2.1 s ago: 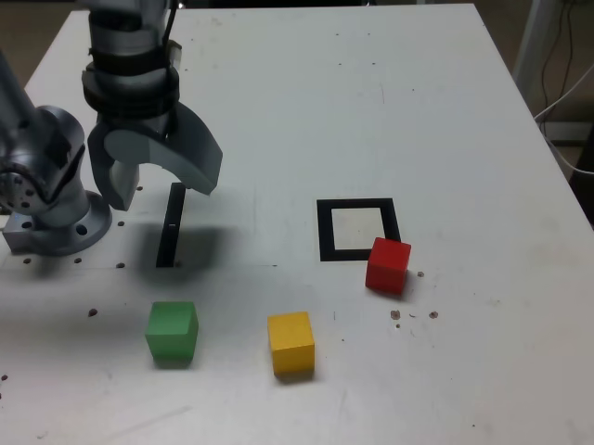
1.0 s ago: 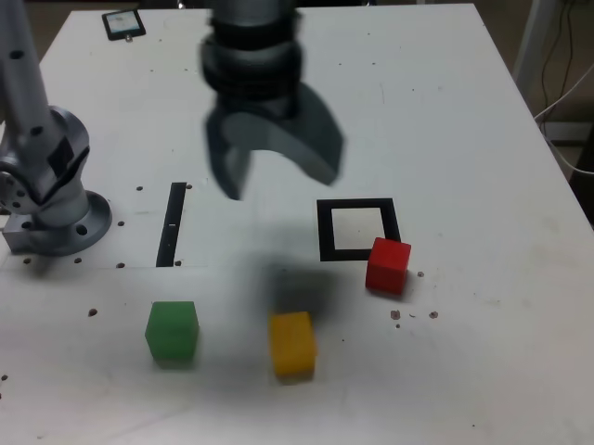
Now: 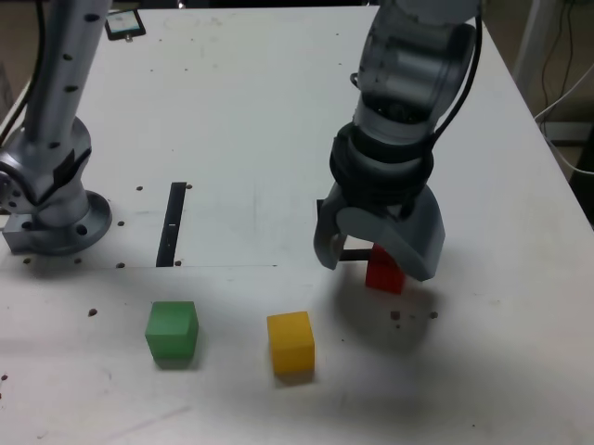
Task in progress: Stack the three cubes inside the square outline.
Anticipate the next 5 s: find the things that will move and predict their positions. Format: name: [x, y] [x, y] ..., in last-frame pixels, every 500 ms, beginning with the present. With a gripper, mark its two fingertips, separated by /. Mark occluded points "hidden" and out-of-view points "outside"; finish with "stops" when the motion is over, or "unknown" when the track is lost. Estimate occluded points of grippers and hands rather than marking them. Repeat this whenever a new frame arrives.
red cube: [388, 266] [388, 266] [385, 265] [366, 248] [352, 223] [352, 210] [352, 215] stops
gripper: [421, 285]/[343, 254] [420, 295]/[361, 268] [403, 285]/[365, 267] [387, 276]/[364, 266] [357, 235]/[333, 229] [361, 220]/[337, 216] [396, 235]/[339, 224] [416, 227]/[332, 212] [353, 251]/[257, 241] [330, 317]/[233, 308] [314, 355]/[246, 346]

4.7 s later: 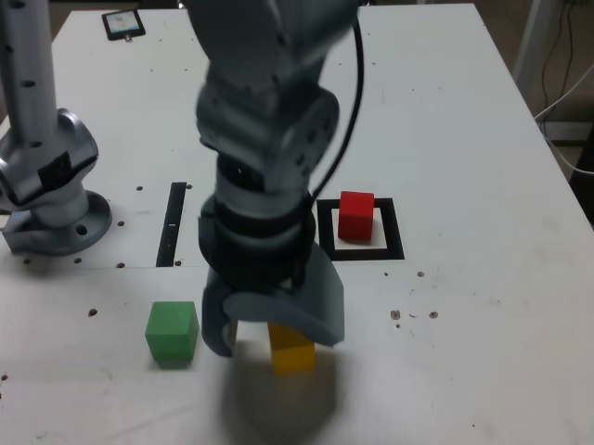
yellow cube: [291, 343] [291, 343] [295, 311] [298, 279] [301, 248] [314, 214] [329, 193] [344, 177] [349, 184] [354, 191] [355, 193]
gripper: [326, 342]/[238, 332] [311, 354]/[251, 347] [306, 360]/[266, 354] [303, 349]/[281, 346] [309, 263]/[288, 259] [322, 222]/[303, 220] [334, 194]/[315, 191] [351, 190]/[331, 188] [366, 200]/[338, 196] [420, 209]/[335, 196] [377, 178]/[288, 164]

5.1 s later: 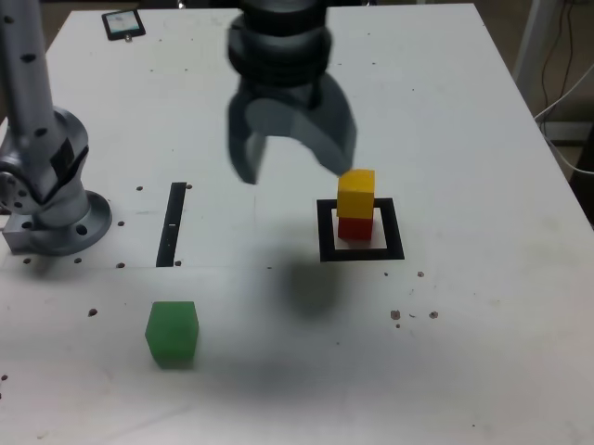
green cube: [173, 331] [173, 331] [173, 331] [173, 331] [173, 331] [173, 331] [179, 329] [206, 304] [270, 196] [329, 163] [348, 154]
gripper: [354, 183]/[264, 166] [272, 224]/[180, 203] [254, 281]/[160, 257] [249, 303]/[161, 278] [213, 332]/[125, 304] [203, 351]/[137, 330] [199, 353]/[160, 342] [206, 320]/[190, 317] [267, 192]/[251, 190] [340, 165]/[325, 163] [347, 164]/[331, 162]

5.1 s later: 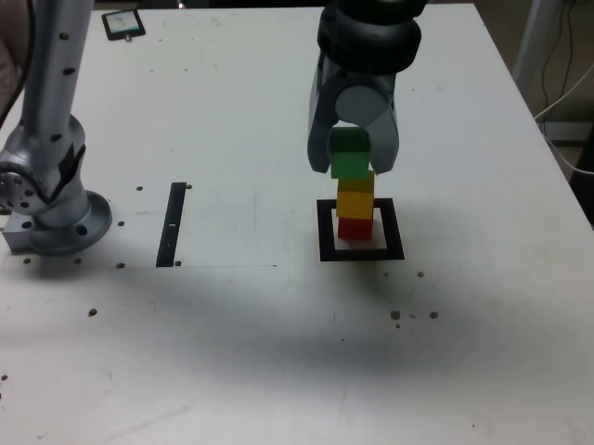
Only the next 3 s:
green cube: [350, 153] [354, 160] [354, 165] [354, 169] stops
gripper: [352, 164]/[334, 161] [368, 175]/[337, 170] [397, 183]/[333, 172] [418, 181]/[330, 166] [380, 112]/[282, 105] [239, 133]/[143, 122] [219, 194]/[132, 183]

